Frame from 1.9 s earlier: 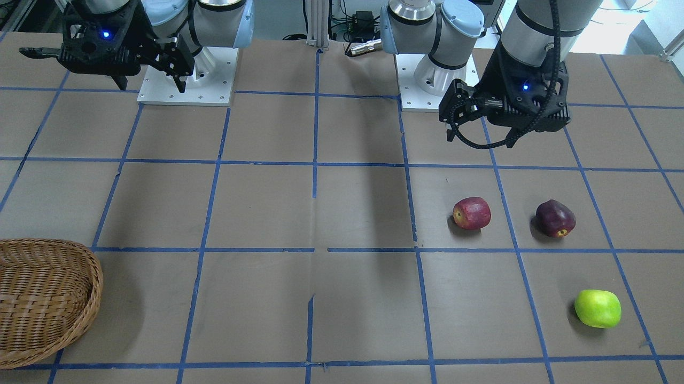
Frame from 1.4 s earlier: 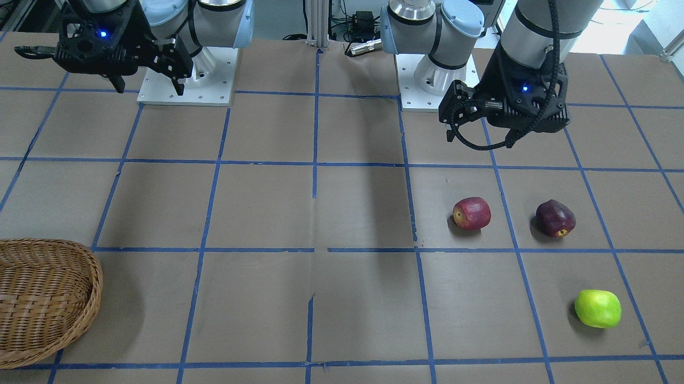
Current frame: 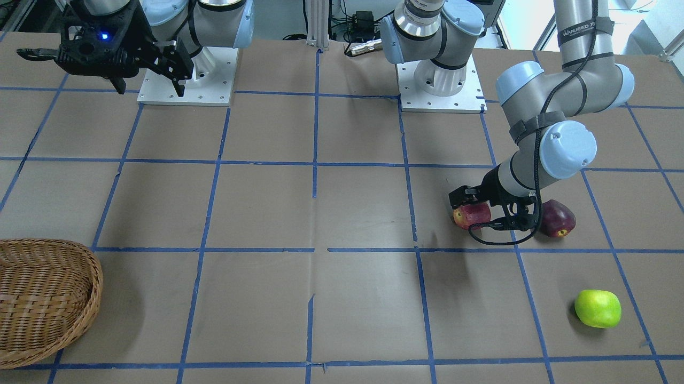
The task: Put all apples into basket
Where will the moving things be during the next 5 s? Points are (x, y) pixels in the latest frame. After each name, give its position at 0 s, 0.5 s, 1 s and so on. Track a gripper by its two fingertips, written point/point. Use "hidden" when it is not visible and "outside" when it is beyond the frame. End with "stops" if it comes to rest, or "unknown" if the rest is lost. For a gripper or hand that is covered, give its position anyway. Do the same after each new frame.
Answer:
red apple: (471, 213) (471, 213) (470, 213) (412, 213) (363, 226) (323, 243) (314, 247) stops
robot's left gripper: (488, 203)/(454, 205) (495, 209)/(461, 213) (482, 212)/(456, 215) (432, 210)/(407, 214) (344, 220)/(316, 221) (331, 233)/(299, 232) (384, 231)/(342, 227) (530, 210)/(486, 213) (599, 208)/(561, 207) (589, 217)/(554, 214) (573, 218)/(541, 214)
robot's right gripper: (181, 94)/(127, 91) (181, 94)/(127, 91) (181, 94)/(127, 91) (179, 95)/(125, 92) (179, 96)/(125, 93) (176, 101)/(122, 97) (159, 122)/(103, 115) (201, 175)/(151, 173) (264, 214)/(219, 216) (299, 238)/(256, 241) (317, 242)/(277, 245)

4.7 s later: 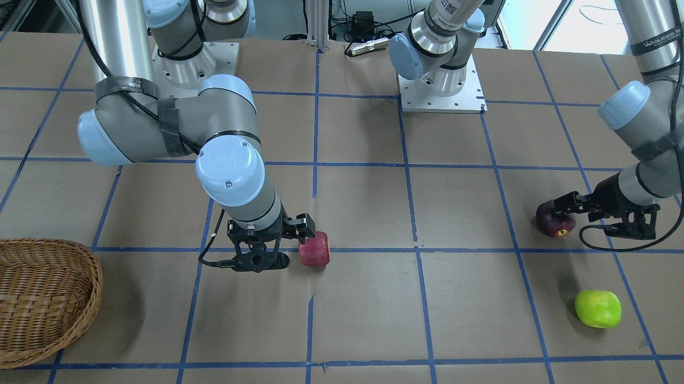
red apple: (313, 249) (313, 250) (314, 251) (314, 252) (280, 257) (246, 263) (183, 269) (94, 275) (9, 281) (18, 284) (23, 283)
dark purple apple: (555, 219) (555, 219) (556, 219) (557, 220) (504, 214) (450, 209) (401, 215) (355, 231) (311, 247) (307, 248) (305, 249)
robot's left gripper: (584, 219)/(550, 215) (565, 215)/(535, 211) (564, 214)/(535, 211) (562, 216)/(534, 212) (507, 209)/(478, 205) (461, 197)/(432, 196) (387, 205)/(356, 205) (340, 221)/(308, 222) (331, 234)/(295, 234) (365, 239)/(324, 235) (488, 243)/(445, 234)
robot's right gripper: (305, 239)/(263, 242) (321, 243)/(281, 246) (329, 245)/(290, 249) (333, 246)/(295, 251) (327, 249)/(298, 252) (299, 254)/(269, 256) (144, 275)/(108, 270) (40, 280)/(1, 277) (15, 284)/outside (26, 286)/outside (37, 288)/outside

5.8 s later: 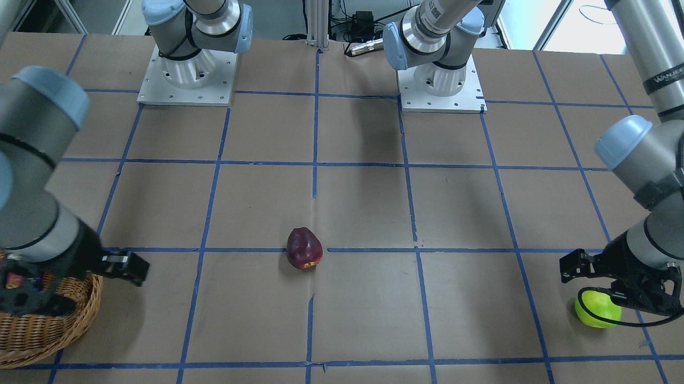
green apple: (597, 308) (597, 308) (597, 308) (587, 306) (569, 301) (550, 297) (500, 288) (421, 277) (341, 265) (303, 260) (307, 261)
robot's left gripper: (610, 288)/(564, 278) (627, 298)/(583, 286) (623, 304)/(581, 291) (624, 312)/(582, 299) (617, 312)/(578, 300) (603, 303)/(564, 292) (500, 279)/(461, 272) (393, 267)/(354, 264) (328, 252)/(291, 251) (328, 255)/(286, 257) (390, 235)/(341, 234)
robot's right gripper: (140, 279)/(88, 274) (272, 266)/(225, 266) (311, 264)/(269, 270) (318, 255)/(279, 263) (322, 247)/(284, 255) (315, 244)/(280, 249) (293, 246)/(257, 248) (127, 252)/(85, 246) outside outside outside

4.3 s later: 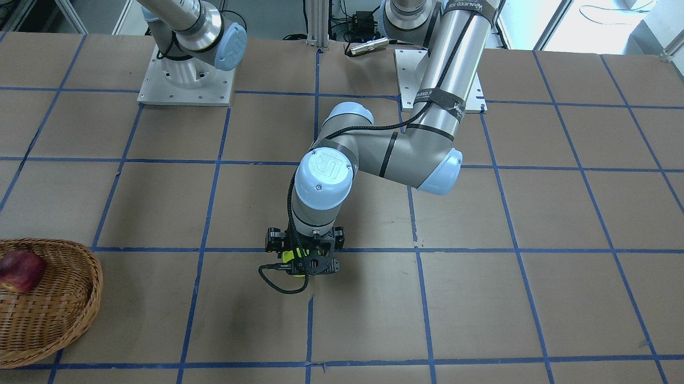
green apple: (301, 259) (305, 260) (308, 261) (310, 261) (310, 261) (310, 261) (310, 261) (310, 262) (295, 267) (243, 277) (182, 286)
robot's left gripper: (322, 253)/(283, 254) (351, 256)/(306, 256) (443, 192)/(390, 188) (495, 149)/(441, 146) (508, 142)/(455, 140) stops
robot's right gripper: outside outside outside (50, 273)/outside (227, 267)/(183, 260) (304, 265)/(263, 261) (323, 262)/(284, 257) (327, 259)/(288, 254) (329, 265)/(292, 259) (316, 271)/(280, 264) (200, 293)/(157, 280)

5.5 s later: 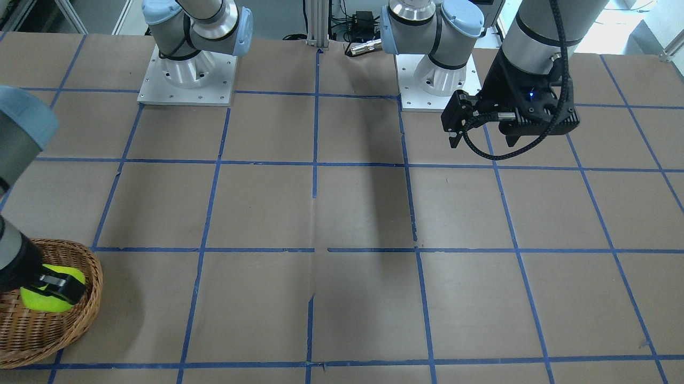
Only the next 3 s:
green apple: (52, 289) (38, 291) (42, 288) (57, 282) (65, 279) stops
robot's right gripper: (69, 297)/(22, 283) (48, 299)/(5, 285) (48, 287)/(1, 270) (60, 207)/(10, 191) (109, 130)/(59, 114) (185, 124)/(136, 111) (196, 117)/(147, 107)

